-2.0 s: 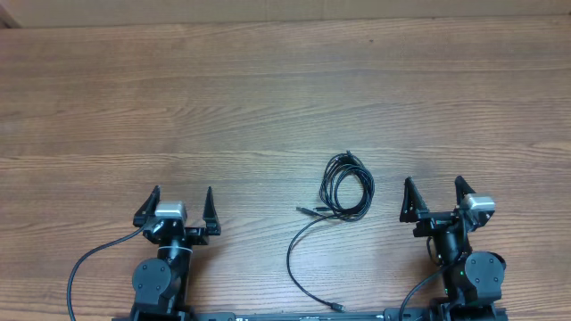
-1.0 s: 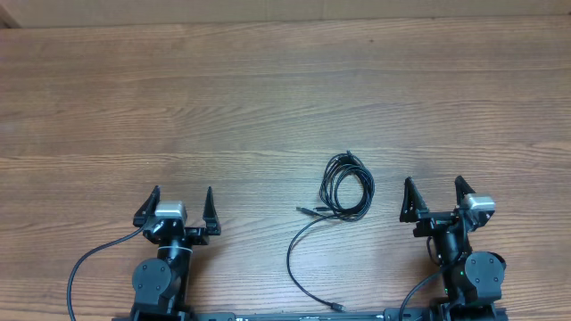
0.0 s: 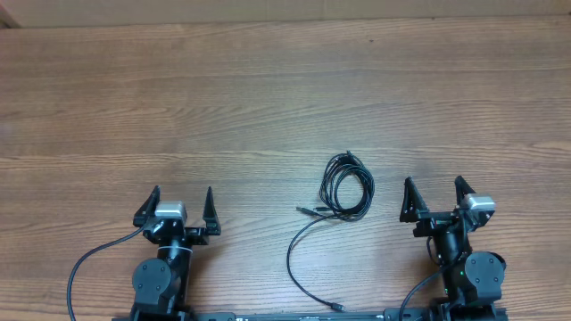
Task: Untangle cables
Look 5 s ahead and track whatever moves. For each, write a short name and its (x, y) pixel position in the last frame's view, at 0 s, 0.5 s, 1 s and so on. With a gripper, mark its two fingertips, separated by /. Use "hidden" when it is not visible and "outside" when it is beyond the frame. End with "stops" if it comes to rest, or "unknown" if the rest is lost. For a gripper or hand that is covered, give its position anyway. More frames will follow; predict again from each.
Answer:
robot's left gripper: (161, 187)/(209, 188) (161, 187)/(209, 188) (161, 187)/(209, 188) (164, 187)/(212, 189) (167, 196)/(214, 199) (166, 198)/(213, 201) (176, 187)/(223, 195) (185, 170)/(231, 181) (224, 154)/(265, 174) (256, 161)/(293, 186) (256, 160)/(293, 186)

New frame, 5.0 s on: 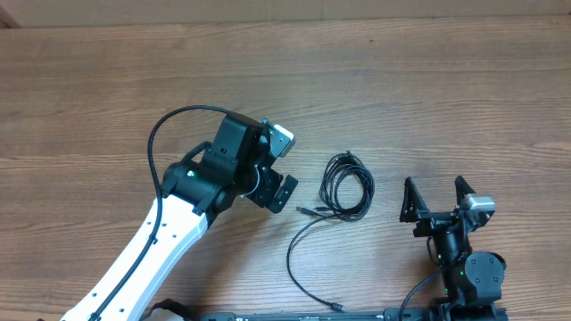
robot's left gripper: (256, 160)/(293, 186) (256, 160)/(293, 186) (256, 160)/(293, 185) (279, 162)/(312, 193) (302, 146)/(336, 173) (306, 144)/(340, 169) (304, 164)/(336, 185) (318, 175)/(330, 184) (315, 174)/(333, 187) (321, 185)/(331, 192) (331, 188)/(331, 188)

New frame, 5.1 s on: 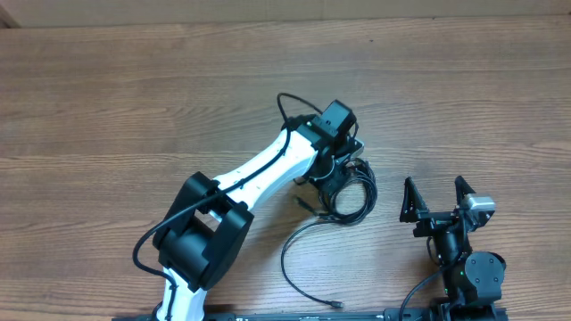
tangled black cable bundle: (343, 202) (345, 185) (348, 169) (350, 157) (347, 154) (354, 140) (376, 148) (365, 135) (363, 129) (370, 126) (378, 114)
robot's left gripper: (332, 185)/(332, 185) (348, 147)/(348, 147) (352, 128)/(352, 128) (342, 138)/(342, 139) (336, 132)/(336, 132) (343, 125)/(343, 125) (361, 131)/(361, 132) (339, 113)/(339, 113) (343, 112)/(343, 112) (324, 100)/(345, 132) (328, 112)/(349, 158)
robot's right gripper: (411, 179)/(456, 178) (411, 179)/(456, 178) (411, 179)/(456, 178) (411, 179)/(456, 178) (414, 175)/(457, 171) (417, 189)/(460, 185) (379, 165)/(408, 164) (364, 145)/(378, 141) (369, 143)/(371, 142) (370, 140)/(371, 140) (382, 117)/(382, 118)

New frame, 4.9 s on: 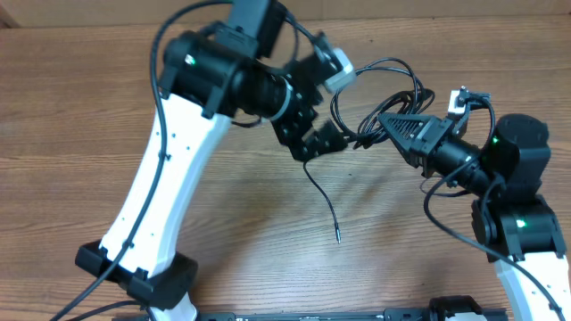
tangled black cable bundle: (380, 112) (370, 120) (358, 120) (351, 120) (349, 120) (347, 120) (344, 123) (345, 125) (348, 126) (346, 124) (344, 122)
robot's left gripper: (322, 104)/(345, 145) (327, 115)/(348, 168) (346, 106)/(367, 161) (350, 103)/(371, 158) (351, 107)/(369, 149) (352, 111)/(368, 145) (350, 108)/(369, 147) (358, 120)/(367, 141) (365, 134)/(365, 135) (352, 123)/(352, 123) (352, 124)/(352, 124)
robot's right gripper: (382, 119)/(382, 120) (379, 117)/(379, 118) (378, 118)/(378, 119) (373, 122)/(373, 123) (370, 125)/(370, 126) (377, 123)/(377, 123) (374, 125)/(374, 126) (372, 127)/(372, 127) (373, 125)/(373, 128) (377, 110)/(374, 139) (377, 114)/(375, 126)

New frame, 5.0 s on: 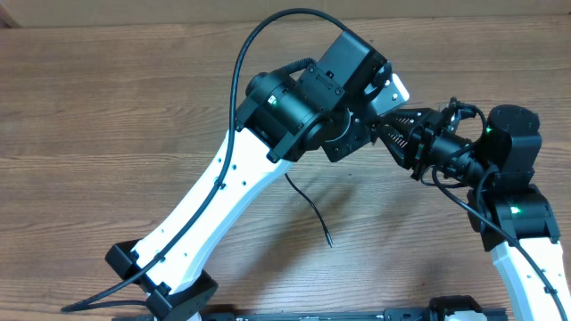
tangled black cable bundle: (344, 122) (346, 120) (347, 118) (343, 114) (319, 109) (310, 118) (333, 139) (356, 160) (338, 162) (335, 136) (350, 111)
robot's left gripper: (352, 124)/(352, 124) (361, 130)/(361, 130) (359, 123)/(359, 123) (334, 97)/(334, 97) (300, 77)/(300, 77) (299, 79)/(299, 79) (316, 100)/(316, 100) (355, 124)/(355, 124) (357, 117)/(357, 117) (342, 83)/(342, 83) (353, 49)/(354, 50)
robot's right gripper: (377, 114)/(375, 126) (379, 117)/(378, 118) (380, 123)/(380, 123) (378, 132)/(378, 132) (378, 137)/(378, 137) (376, 121)/(380, 159) (370, 119)/(387, 140) (366, 124)/(390, 128) (368, 133)/(394, 142) (368, 147)/(393, 159) (351, 153)/(373, 162)

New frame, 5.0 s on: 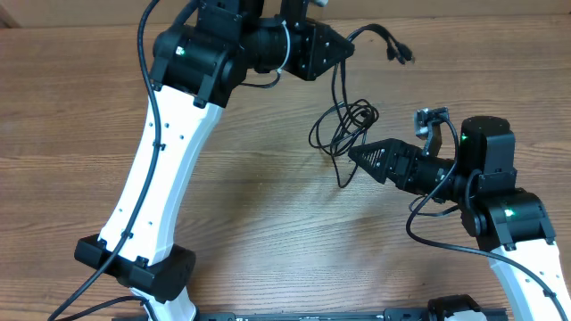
tangled black cable bundle: (350, 111) (380, 117) (352, 130) (346, 139) (357, 152) (359, 147) (359, 144) (356, 142) stops
robot's left gripper: (353, 49)/(354, 50) (381, 52)/(381, 52) (311, 72)/(312, 72) (282, 103)/(286, 103) (295, 108)/(295, 108) (323, 121)/(323, 122) (327, 113)/(348, 148) (344, 112)/(357, 161) (353, 118)/(363, 161) (340, 108)/(362, 154) (319, 84)/(351, 126)
robot's right gripper: (351, 153)/(373, 162) (355, 146)/(358, 148) (350, 142)/(350, 142) (344, 116)/(344, 116) (343, 115)/(343, 115) (364, 85)/(364, 85) (369, 74)/(369, 74) stops

